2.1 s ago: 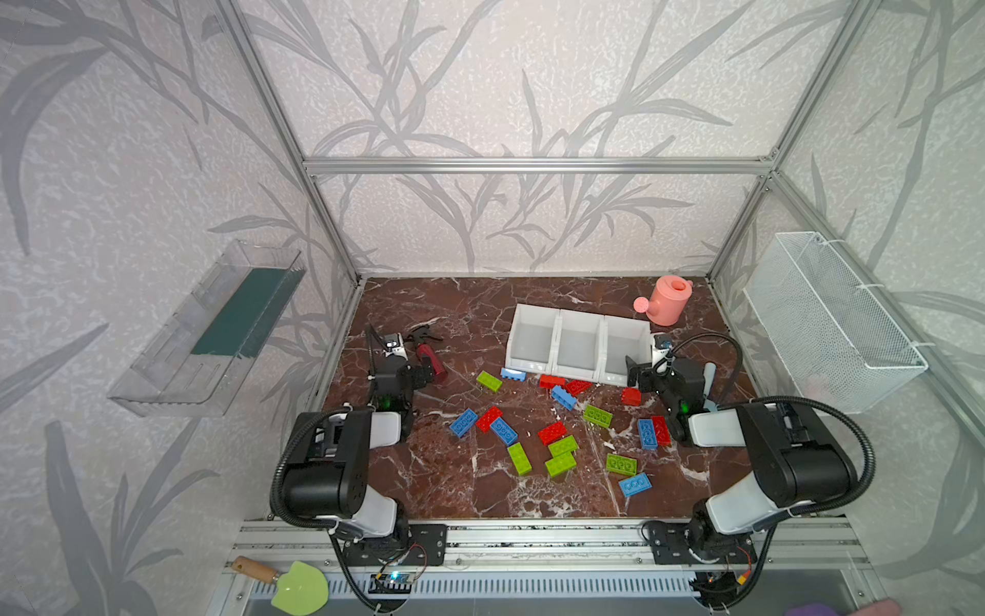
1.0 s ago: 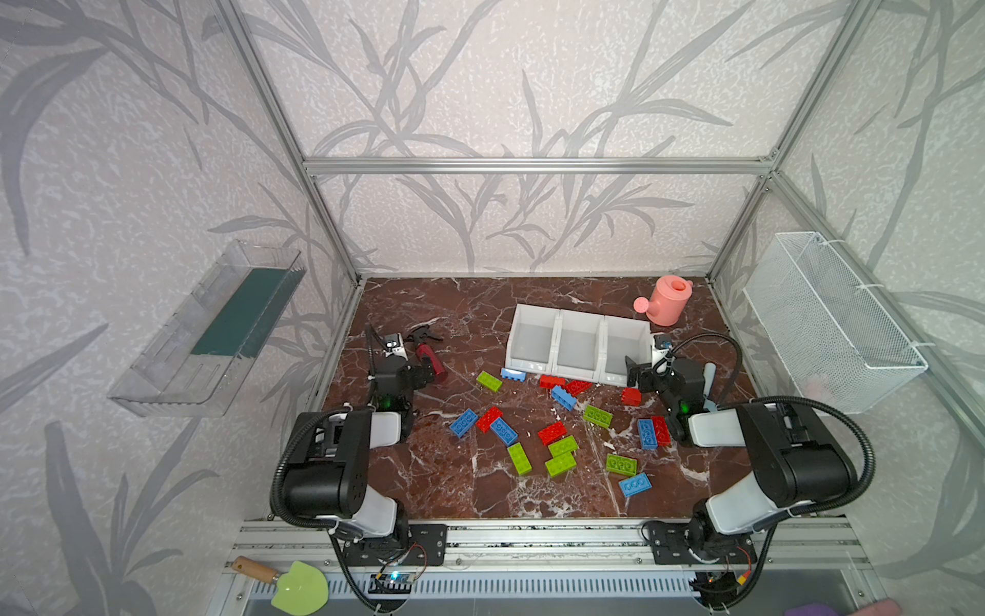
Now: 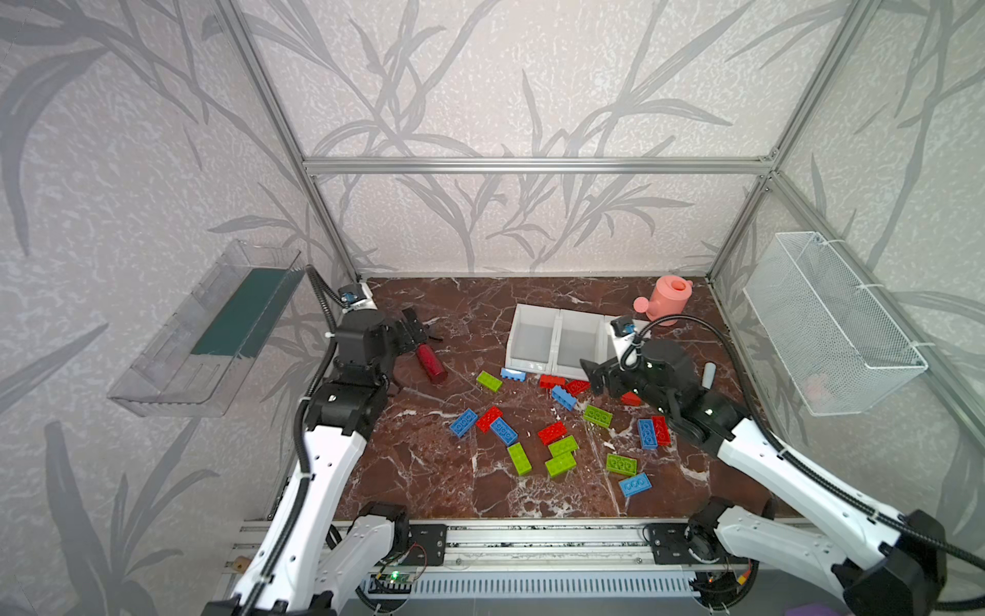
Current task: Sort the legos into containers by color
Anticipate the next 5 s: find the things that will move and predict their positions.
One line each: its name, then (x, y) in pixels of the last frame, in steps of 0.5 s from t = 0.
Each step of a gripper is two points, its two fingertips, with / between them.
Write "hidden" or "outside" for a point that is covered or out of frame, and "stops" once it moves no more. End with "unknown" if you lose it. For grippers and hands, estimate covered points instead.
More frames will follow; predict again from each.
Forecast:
blue lego brick: (503, 431) (503, 431) (503, 431) hidden hidden (514, 371) hidden (528, 350) stops
robot's left gripper: (369, 326)/(413, 309) (376, 384)/(418, 368) (369, 388)/(412, 372) (369, 388)/(412, 372) (369, 388)/(412, 372) (377, 388)/(419, 372) (388, 388)/(428, 374) (397, 390)/(437, 377) (430, 406)/(461, 400) (438, 431)/(472, 431) (441, 430)/(473, 433)
robot's right gripper: (581, 362)/(618, 344) (512, 432)/(534, 403) (497, 438)/(513, 414) (500, 439)/(509, 426) (502, 430)/(510, 419) (527, 349)/(537, 343) (528, 329)/(538, 325) (522, 329)/(545, 321) (552, 374)/(575, 365) (557, 406)/(578, 398) (563, 396)/(584, 387)

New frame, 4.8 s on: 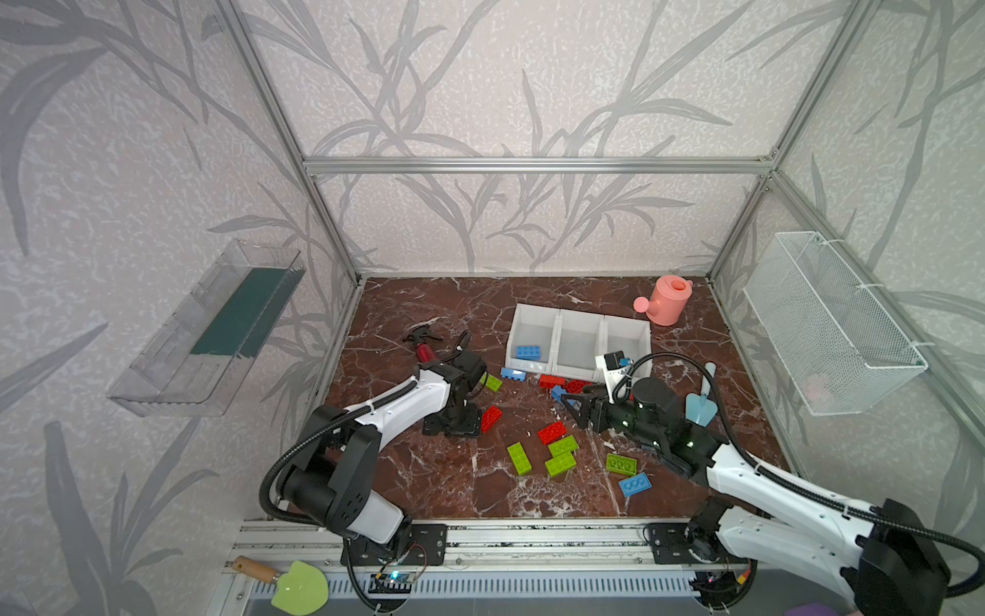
blue lego brick: hidden (463, 422) (462, 422) (477, 374) (510, 330) (528, 326) (542, 335) stops
robot's left gripper: (439, 433)/(471, 436) (450, 418)/(474, 422) (457, 419)/(469, 420) (470, 371)/(482, 372) (508, 319)/(519, 319) (526, 320)/(538, 321) (513, 320)/(541, 321) (465, 342)/(497, 344) (435, 385)/(468, 388) stops

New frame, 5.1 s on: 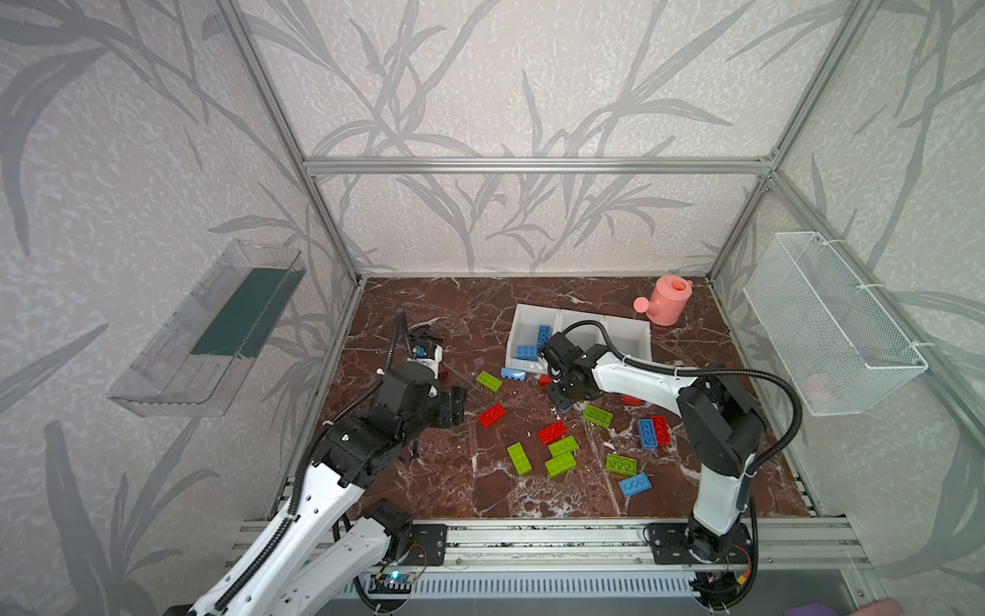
robot's left gripper: (434, 389)/(467, 392) (433, 389)/(466, 392) (432, 389)/(464, 392) (432, 390)/(465, 394) (434, 391)/(466, 394) (436, 392)/(469, 395) (450, 393)/(491, 399) (477, 379)/(514, 383) (495, 374)/(529, 380) (500, 372)/(530, 379) (505, 371)/(526, 376)
robot's right gripper: (558, 398)/(566, 393) (555, 399)/(561, 395) (544, 365)/(550, 361) (533, 325)/(540, 322) (531, 321)/(539, 318) (525, 321)/(542, 314) (553, 348)/(582, 336) (580, 403)/(608, 394) stops

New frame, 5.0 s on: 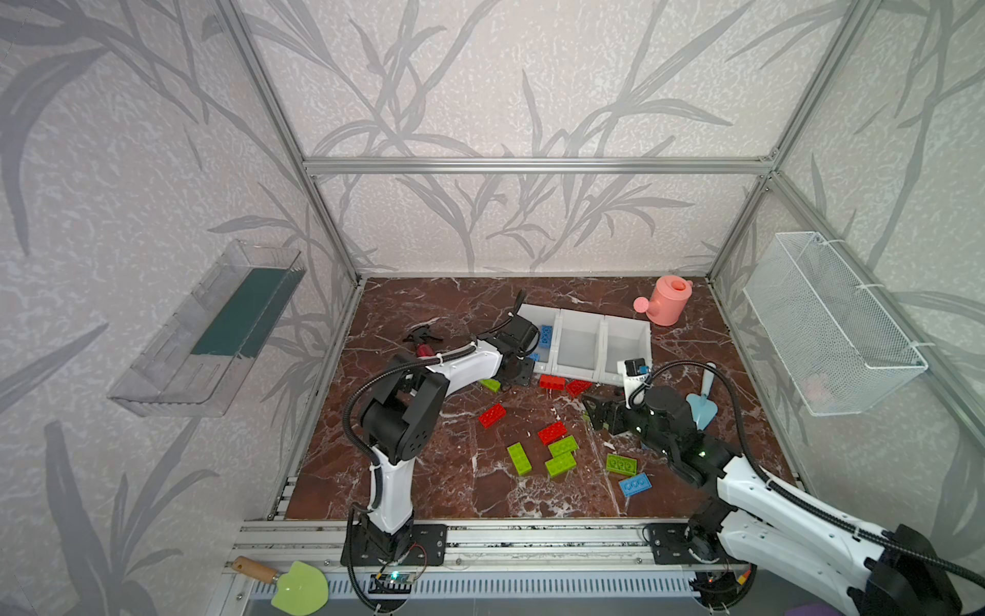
robot's left gripper: (505, 371)/(526, 376) (503, 370)/(524, 375) (507, 339)/(531, 344) (528, 328)/(550, 333) (523, 326)/(549, 333) (509, 326)/(544, 334) (471, 351)/(509, 360) (451, 379)/(489, 391) (448, 381)/(486, 393) stops
robot's right gripper: (583, 397)/(614, 389) (582, 397)/(613, 390) (582, 398)/(612, 391) (582, 397)/(613, 390) (583, 396)/(613, 389) (595, 401)/(627, 399) (622, 421)/(656, 428) (626, 429)/(663, 441) (617, 429)/(651, 437) (613, 427)/(632, 430) (613, 427)/(626, 428)

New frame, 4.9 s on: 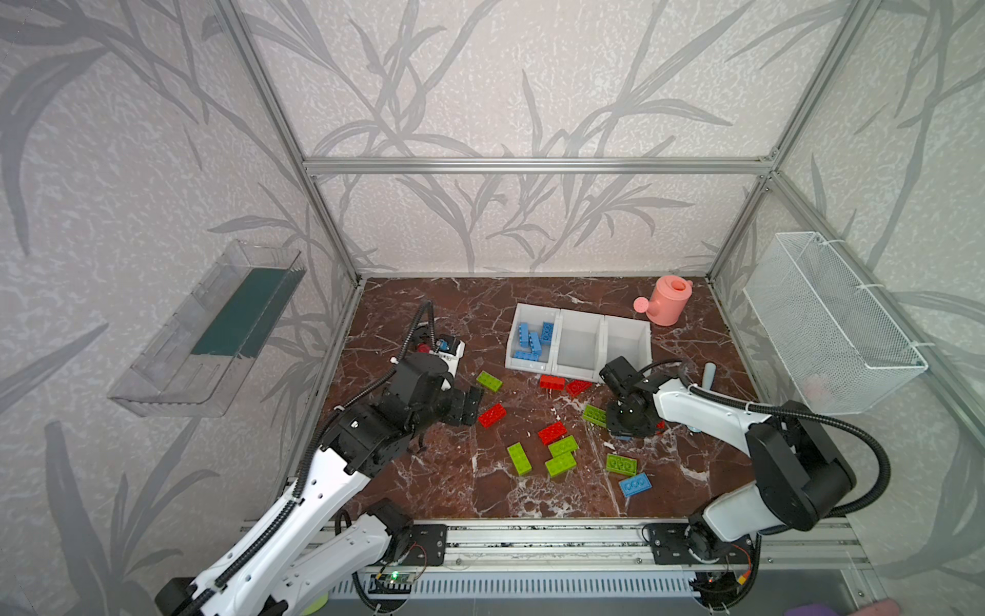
robot's left gripper: (444, 380)/(482, 391) (419, 374)/(463, 383) (409, 373)/(456, 379) (413, 373)/(459, 380) (415, 373)/(461, 380) (432, 377)/(476, 385) (458, 392)/(499, 398) (471, 412)/(511, 421) (462, 418)/(502, 425) stops
robot's right gripper: (614, 429)/(627, 430) (587, 384)/(599, 382) (552, 347)/(563, 345) (530, 331)/(541, 329) (523, 333)/(546, 329) (552, 362)/(586, 353) (601, 435)/(639, 426) (611, 470)/(652, 468) (613, 479)/(654, 476) (612, 487)/(651, 481) (615, 483)/(643, 479)

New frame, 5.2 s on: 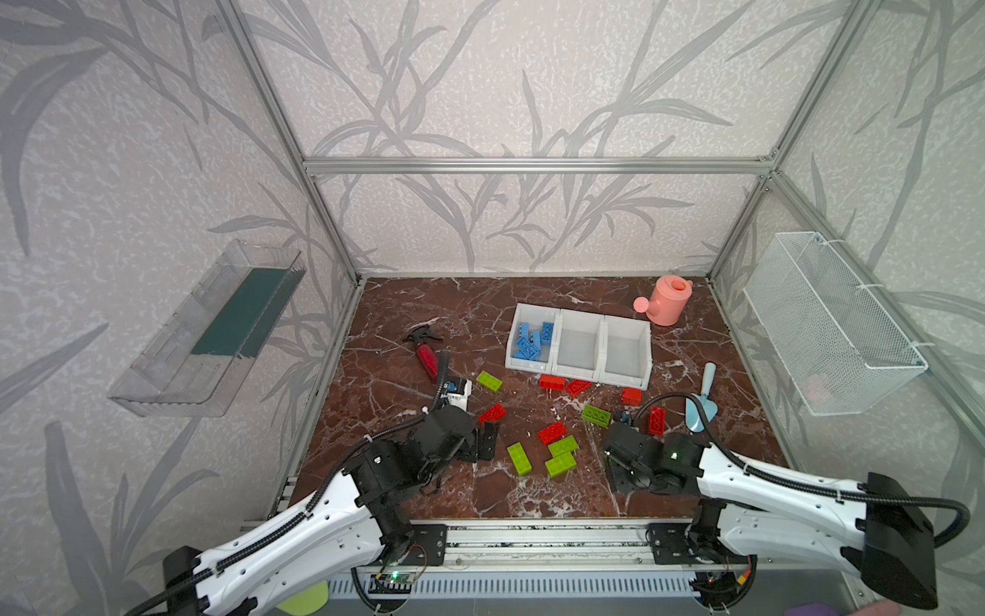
robot's left gripper: (457, 418)/(498, 426) (443, 398)/(487, 409) (434, 396)/(479, 411) (433, 396)/(477, 410) (433, 396)/(477, 407) (438, 395)/(482, 397) (454, 381)/(494, 371) (460, 385)/(493, 370) (467, 383)/(495, 368) (473, 385)/(491, 375) (476, 384)/(487, 378)
robot's right gripper: (608, 474)/(635, 469) (567, 406)/(593, 398) (533, 340)/(557, 336) (520, 324)/(541, 321) (519, 322)/(547, 319) (537, 335)/(567, 330) (561, 399)/(590, 390) (572, 413)/(601, 404) (563, 421)/(591, 411) (559, 427)/(588, 414) (558, 428)/(586, 414)

